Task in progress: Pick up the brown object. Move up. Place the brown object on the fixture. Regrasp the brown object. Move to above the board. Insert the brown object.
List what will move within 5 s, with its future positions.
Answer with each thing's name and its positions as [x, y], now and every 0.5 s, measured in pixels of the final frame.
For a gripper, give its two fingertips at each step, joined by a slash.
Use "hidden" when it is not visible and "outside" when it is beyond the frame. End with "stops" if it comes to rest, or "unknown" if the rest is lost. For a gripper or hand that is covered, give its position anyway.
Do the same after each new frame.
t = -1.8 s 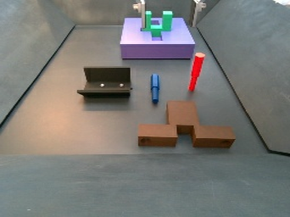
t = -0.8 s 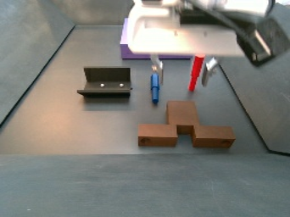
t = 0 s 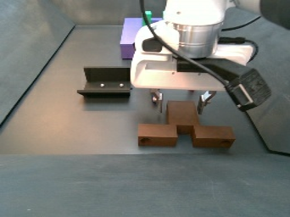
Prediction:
brown T-shaped block: [185, 126] [185, 126] [185, 126] [185, 126] [188, 123] [190, 118] [191, 113] [192, 109] [165, 89] [147, 75] [132, 66]
gripper: [160, 109]/[197, 111] [160, 111]/[196, 113] [161, 112]/[197, 114] [171, 112]/[187, 113] [174, 110]/[190, 110] [173, 109]/[188, 110] [174, 111]/[190, 111] [175, 95]/[193, 95] [153, 76]/[171, 77] [139, 61]/[156, 61] [124, 51]/[141, 51]

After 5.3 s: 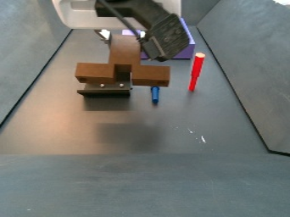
brown T-shaped block: [123, 64] [111, 56] [104, 56] [98, 65] [95, 73] stops
gripper: [117, 48]/[133, 48] [104, 39]/[121, 40] [96, 35]/[112, 36] [89, 45]/[105, 46] [87, 56]/[101, 57] [80, 57]/[112, 60] [75, 50]/[108, 51] [68, 43]/[104, 43] [67, 42]/[103, 42] [71, 39]/[105, 40] [80, 41]/[114, 42]

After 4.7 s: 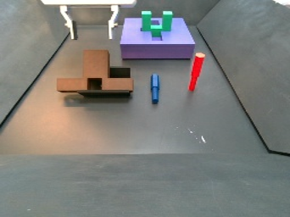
gripper: [74, 38]/[108, 39] [82, 47]/[115, 48] [79, 53]/[112, 54] [78, 58]/[111, 59] [79, 62]/[112, 62] [81, 64]/[114, 64] [82, 62]/[115, 62] [82, 61]/[115, 62] [90, 62]/[110, 62] [92, 61]/[107, 62] [91, 62]/[105, 62]

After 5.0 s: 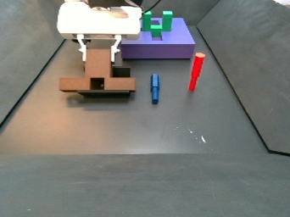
brown T-shaped block: [98, 74] [89, 55] [78, 18] hidden hidden hidden hidden hidden hidden hidden [160, 0]
gripper: [91, 62]/[105, 62] [87, 58]/[102, 58] [71, 6]/[90, 7] outside outside outside outside outside outside outside outside

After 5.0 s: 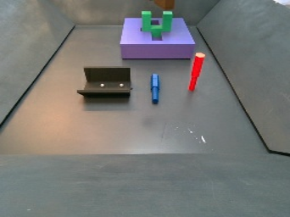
brown T-shaped block: [160, 0] [155, 5] [158, 2] [159, 1] [160, 5] [156, 8] [156, 12] [157, 16] [157, 21] [157, 23] [156, 26]
gripper: outside outside outside outside outside outside outside outside [155, 1]/[156, 4] [155, 3]/[156, 7] [153, 7]/[153, 11]

